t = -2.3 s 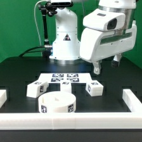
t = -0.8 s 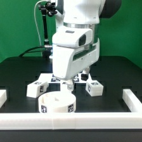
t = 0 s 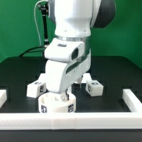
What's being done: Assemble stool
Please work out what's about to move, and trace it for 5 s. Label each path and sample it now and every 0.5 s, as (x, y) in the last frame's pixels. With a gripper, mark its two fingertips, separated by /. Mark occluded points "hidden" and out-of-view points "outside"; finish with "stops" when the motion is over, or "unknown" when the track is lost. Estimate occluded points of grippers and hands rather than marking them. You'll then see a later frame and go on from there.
round white stool seat: (57, 103) (57, 103) (56, 103) (62, 106) (75, 107) (97, 108) (105, 108) (109, 108) stops
gripper: (65, 101)/(75, 91) (66, 106)/(76, 95) (69, 103)/(73, 99) (71, 101)/(72, 100) (77, 101)/(77, 100) (103, 103)/(104, 102) (114, 103)/(114, 102) (113, 105)/(117, 99) (111, 99)/(118, 89) (101, 86)/(110, 78) (97, 84)/(106, 77)

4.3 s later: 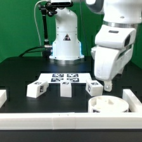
white stool leg with tags: (94, 87) (94, 87) (94, 87) (94, 87) (94, 87) (94, 87) (94, 87) (94, 87) (94, 87) (94, 87) (96, 84)
gripper: (109, 89)/(116, 80) (97, 84)/(106, 77) (91, 84)/(106, 79) (90, 84)/(109, 81) (89, 84)/(110, 82) (87, 83)/(107, 81) (84, 83)/(104, 82) (86, 89)/(105, 87) (86, 91)/(106, 89) (86, 92)/(105, 90) (91, 91)/(101, 90)

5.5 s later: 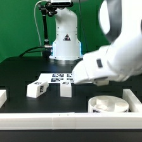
white stool leg with tags: (100, 78) (103, 70) (107, 69) (113, 71) (123, 75) (125, 76) (126, 79) (124, 84) (124, 85) (124, 88) (123, 89)
gripper: (96, 77)/(106, 76) (98, 73)/(109, 71) (103, 68)/(115, 66) (110, 73)/(121, 72) (117, 75)/(130, 73) (122, 71)/(135, 69) (121, 74)/(134, 73) (118, 79)/(130, 78) (119, 80)/(131, 79) (119, 84)/(131, 83) (119, 84)/(131, 83)

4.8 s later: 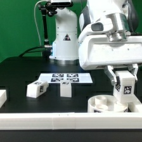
white stool leg with tags: (124, 89) (121, 89) stops
gripper: (119, 84)/(131, 83) (114, 85)/(134, 83) (114, 74)/(137, 72) (114, 72)/(137, 70) (116, 76)/(139, 72) (118, 74)/(141, 71) (116, 75)/(140, 71) (109, 73)/(135, 70) (109, 74)/(135, 72) (109, 78)/(134, 76) (115, 80)/(128, 78)

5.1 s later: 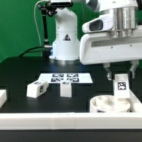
round white stool seat: (110, 107) (110, 106) (111, 106) (111, 105) stops
white stool leg with tags: (122, 88) (122, 88) (125, 89) (127, 89) (127, 90) (129, 91) (130, 91) stops
gripper: (115, 79)/(128, 78) (115, 79)/(129, 79) (118, 80)/(131, 80) (120, 79)/(131, 80) (120, 80)/(127, 82) (122, 80)/(124, 82) (123, 78)/(127, 82) (123, 76)/(134, 78) (121, 77)/outside (119, 78)/outside (118, 79)/outside

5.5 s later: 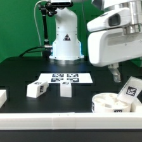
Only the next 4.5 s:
round white stool seat: (111, 105) (111, 105) (111, 105) (111, 104) (110, 104) (112, 104) (112, 104) (112, 105) (114, 107) (114, 107)
white stool leg with tags: (130, 91) (130, 91) (130, 91) (129, 91) (127, 92) (124, 92) (123, 92) (122, 93) (122, 93) (120, 93)
gripper: (122, 81)/(141, 75) (127, 84)/(137, 78) (130, 87)/(134, 81) (129, 86)/(131, 83) (119, 88)/(126, 84) (117, 88)/(128, 84) (115, 86)/(129, 85) (114, 87)/(128, 85) (118, 86)/(131, 86) (120, 87)/(130, 87)

